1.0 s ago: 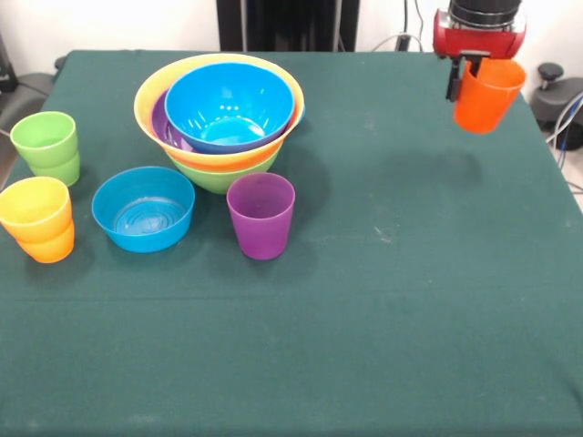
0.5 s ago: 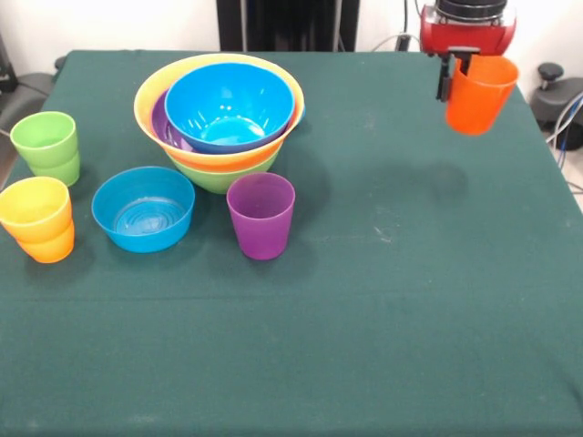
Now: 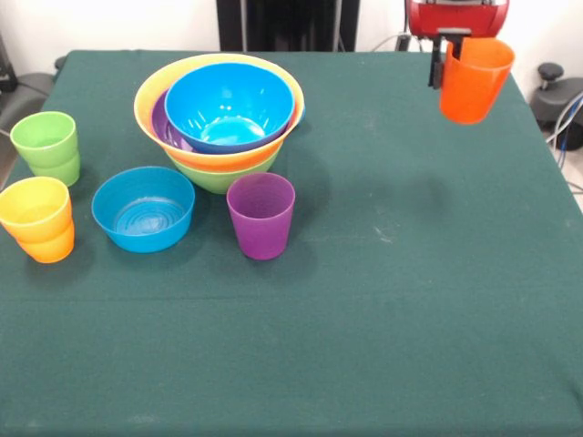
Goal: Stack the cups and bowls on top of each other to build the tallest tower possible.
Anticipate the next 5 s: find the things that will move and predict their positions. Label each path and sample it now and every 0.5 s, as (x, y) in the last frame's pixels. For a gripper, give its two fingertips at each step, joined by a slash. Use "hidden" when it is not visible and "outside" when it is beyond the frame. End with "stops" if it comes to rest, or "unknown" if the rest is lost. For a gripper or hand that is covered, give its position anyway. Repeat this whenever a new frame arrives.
orange cup: (475, 80) (449, 54) (401, 48) (357, 52) (326, 66) (306, 75) (304, 75) (296, 62) (279, 36) (276, 28) (275, 33)
robot gripper: (435, 86)/(454, 83) (407, 62)/(426, 59) (360, 58)/(380, 54) (318, 64)/(336, 59) (290, 79)/(307, 74) (273, 89)/(289, 84) (271, 91)/(286, 86) (264, 79)/(279, 74) (246, 52)/(262, 46) (243, 45)/(259, 38) (241, 51)/(258, 44)

